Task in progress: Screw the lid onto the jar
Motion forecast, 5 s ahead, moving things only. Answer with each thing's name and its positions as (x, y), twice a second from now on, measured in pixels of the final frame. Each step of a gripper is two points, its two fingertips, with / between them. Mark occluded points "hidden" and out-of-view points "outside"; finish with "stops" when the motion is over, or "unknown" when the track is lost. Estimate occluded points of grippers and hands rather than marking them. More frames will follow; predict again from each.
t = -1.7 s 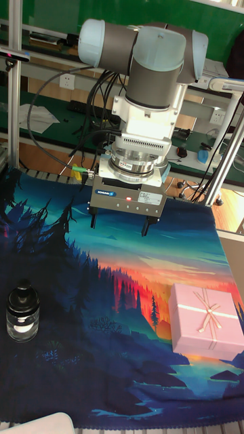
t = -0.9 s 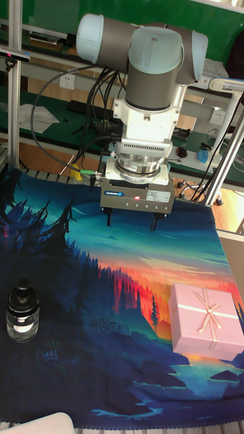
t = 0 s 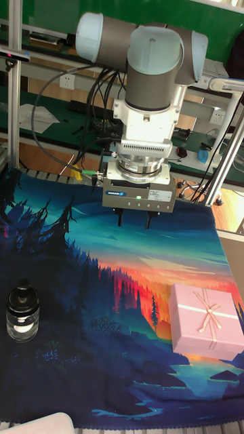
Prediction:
robot gripper: (120, 226)/(148, 229) (122, 228)/(138, 230) (123, 230)/(129, 231) (117, 237)/(123, 237) (110, 245)/(116, 246) (100, 249)/(107, 250) (90, 249)/(96, 250) (89, 250)/(95, 251) (94, 252)/(101, 253) (84, 255)/(91, 256) (52, 244)/(58, 247)

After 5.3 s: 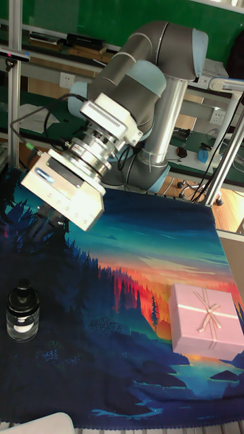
robot gripper: (32, 236)/(38, 240) (24, 231)/(30, 235) (31, 237)/(37, 240) (60, 251)/(66, 253) (104, 254)/(110, 254) (114, 246)/(120, 246) (105, 237)/(111, 238) (100, 236)/(105, 237) (94, 234)/(100, 235) (95, 232)/(100, 234) (97, 237)/(102, 238)

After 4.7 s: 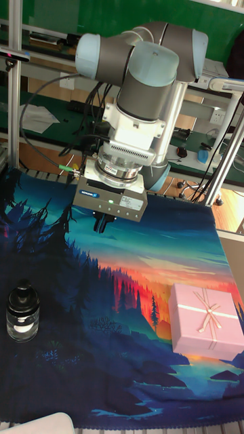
robot gripper: (96, 231)/(101, 233) (97, 240)/(103, 242) (96, 248)/(102, 249) (87, 257)/(93, 259) (77, 267)/(84, 268) (70, 274)/(77, 276) (68, 277)/(75, 279) (70, 278)/(77, 280) (71, 280)/(78, 281) (71, 296)/(78, 297) (70, 312)/(78, 313)

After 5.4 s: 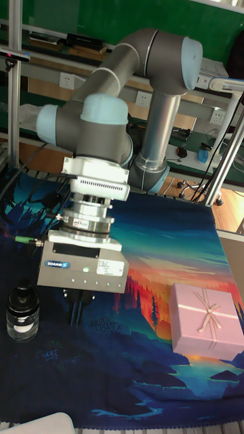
robot gripper: (70, 325)/(78, 326) (76, 310)/(83, 310) (80, 297)/(87, 298) (81, 290)/(88, 291) (80, 289)/(87, 290) (77, 298)/(84, 299) (74, 301)/(80, 302) (64, 289)/(71, 291) (52, 280)/(58, 282) (37, 276)/(45, 278) (32, 276)/(44, 279)

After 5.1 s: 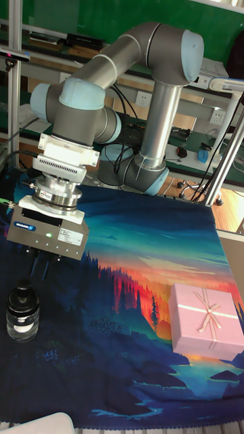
clear glass jar: (23, 321) (23, 321) (23, 321) (23, 321) (23, 321) (23, 321) (23, 321) (23, 321) (20, 322) (16, 324) (13, 326)
black lid with knob: (24, 298) (24, 298) (24, 298) (24, 298) (24, 298) (24, 298) (24, 298) (24, 298) (19, 299) (12, 301) (6, 303)
robot gripper: (31, 276)/(44, 279) (18, 275)/(45, 280) (10, 275)/(45, 281) (12, 279)/(41, 283) (13, 283)/(37, 285) (14, 286)/(36, 288) (15, 290)/(36, 291) (15, 290)/(33, 291) (11, 291)/(26, 293) (5, 292)/(16, 295) (0, 294)/(8, 298)

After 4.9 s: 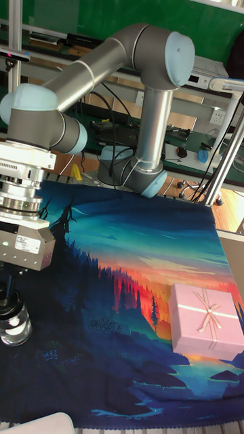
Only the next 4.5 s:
clear glass jar: (13, 325) (12, 328) (13, 327) (14, 327) (16, 326) (16, 325) stops
black lid with knob: (6, 302) (8, 307) (10, 306) (13, 305) (16, 303) (17, 303) (18, 302) stops
robot gripper: (0, 293)/(8, 297) (0, 298)/(9, 303) (1, 299)/(14, 304) (4, 299)/(22, 304) (6, 298)/(30, 304) (8, 296)/(33, 298) (11, 293)/(36, 291) (12, 290)/(35, 287) (12, 289)/(31, 285) (13, 287)/(27, 283)

